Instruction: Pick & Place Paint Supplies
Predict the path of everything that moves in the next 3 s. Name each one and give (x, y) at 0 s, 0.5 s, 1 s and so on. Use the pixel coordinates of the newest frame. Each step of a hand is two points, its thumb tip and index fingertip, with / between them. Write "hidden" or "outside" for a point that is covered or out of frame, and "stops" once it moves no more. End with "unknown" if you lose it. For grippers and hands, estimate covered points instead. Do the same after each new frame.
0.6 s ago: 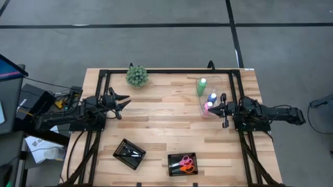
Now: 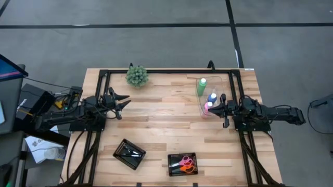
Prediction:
human hand: outside outside outside outside (0, 186)/(8, 179) (0, 181)/(3, 169) (0, 180)/(6, 167)

